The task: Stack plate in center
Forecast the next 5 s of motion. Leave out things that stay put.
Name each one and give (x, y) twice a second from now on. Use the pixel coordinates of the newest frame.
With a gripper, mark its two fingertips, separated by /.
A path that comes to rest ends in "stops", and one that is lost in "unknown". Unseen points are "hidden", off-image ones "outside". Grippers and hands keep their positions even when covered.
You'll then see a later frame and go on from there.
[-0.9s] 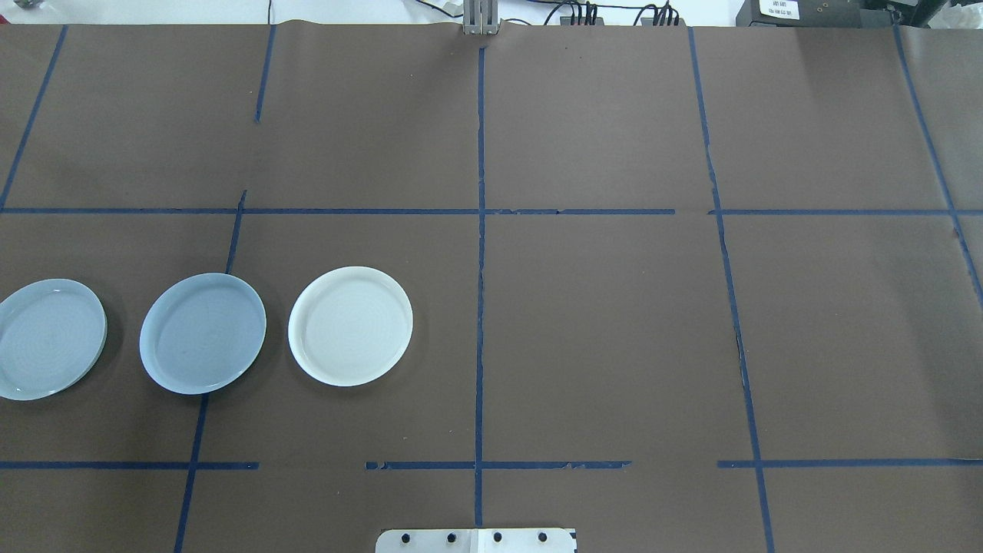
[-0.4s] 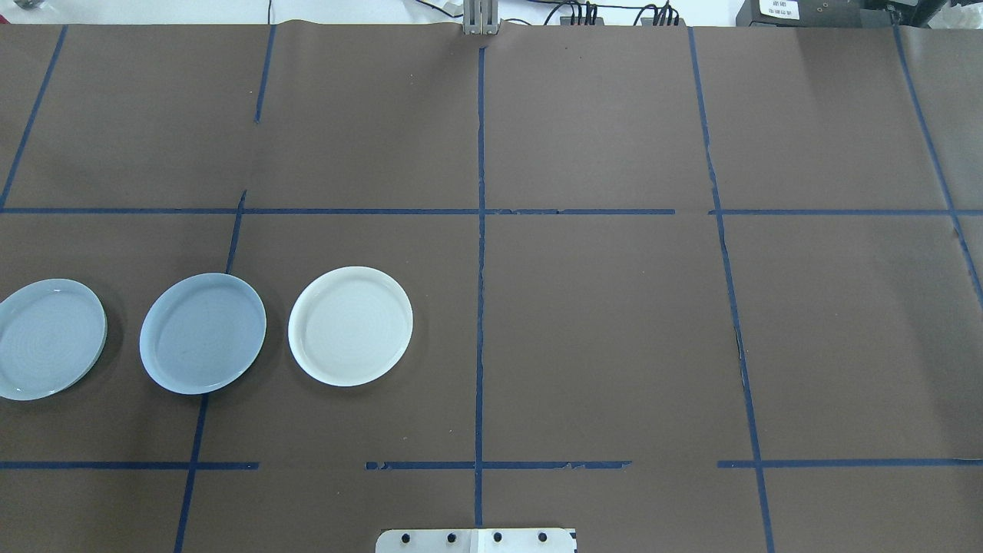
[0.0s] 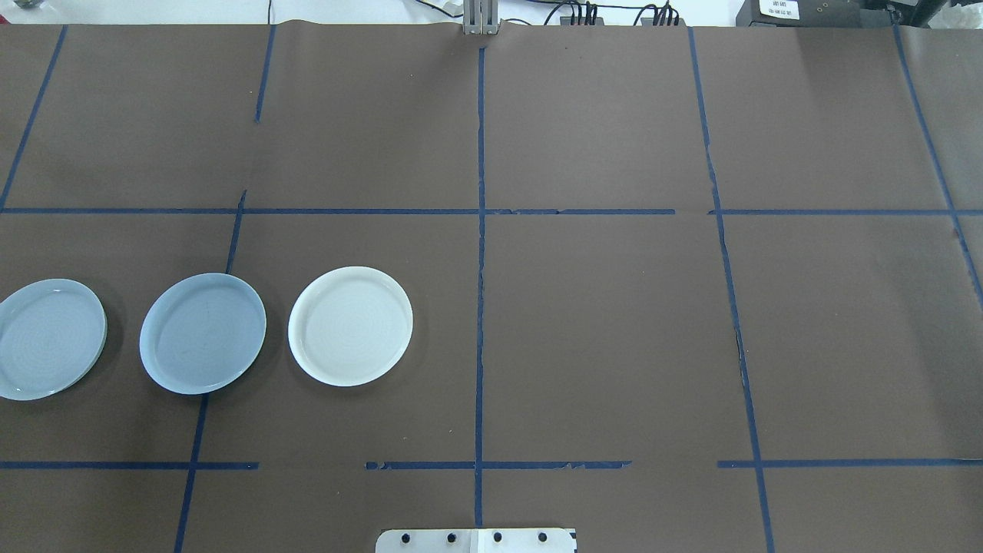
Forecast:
light blue plate: (43, 339) (43, 339) (43, 339) (43, 339) (43, 341) (41, 341) (30, 315) (70, 269) (153, 295) (192, 320) (201, 333)
gripper: outside outside outside (6, 326)/(0, 350) (8, 332)/(0, 350) outside outside (16, 271)/(10, 276) (97, 300)/(91, 303) (138, 321)/(130, 325) (157, 319)/(131, 327)

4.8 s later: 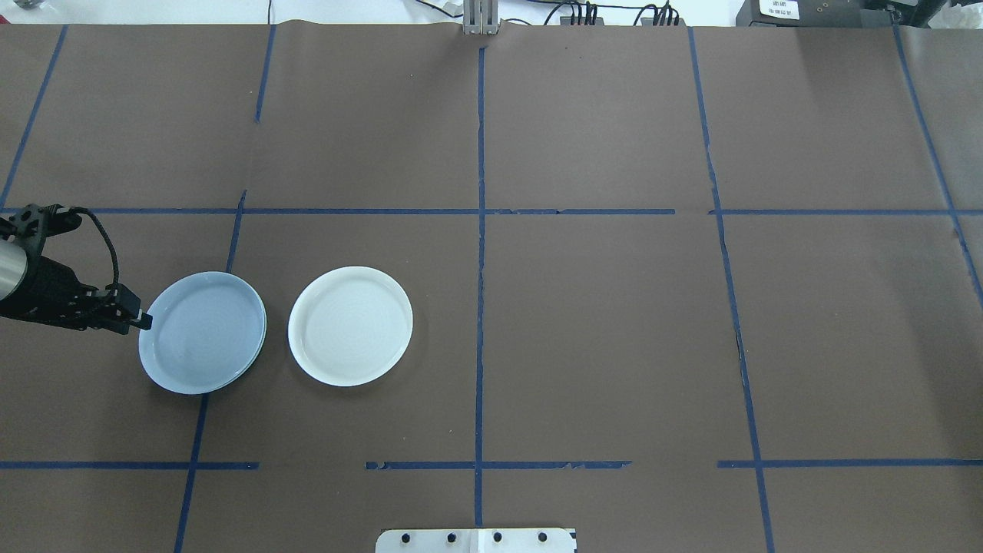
white plate: (350, 326) (350, 326) (350, 326) (350, 326) (350, 326) (354, 326) (338, 314) (259, 298) (209, 312) (190, 326) (197, 330)
gripper: (150, 323)/(135, 329) (171, 311)/(122, 324) (256, 330)/(203, 350) (320, 344)/(267, 368) (323, 347)/(283, 365) (312, 351)/(297, 358) (280, 331)/(276, 336) (198, 306)/(193, 312) (149, 315)/(143, 319) (128, 323)/(121, 327) (73, 285)/(52, 298)

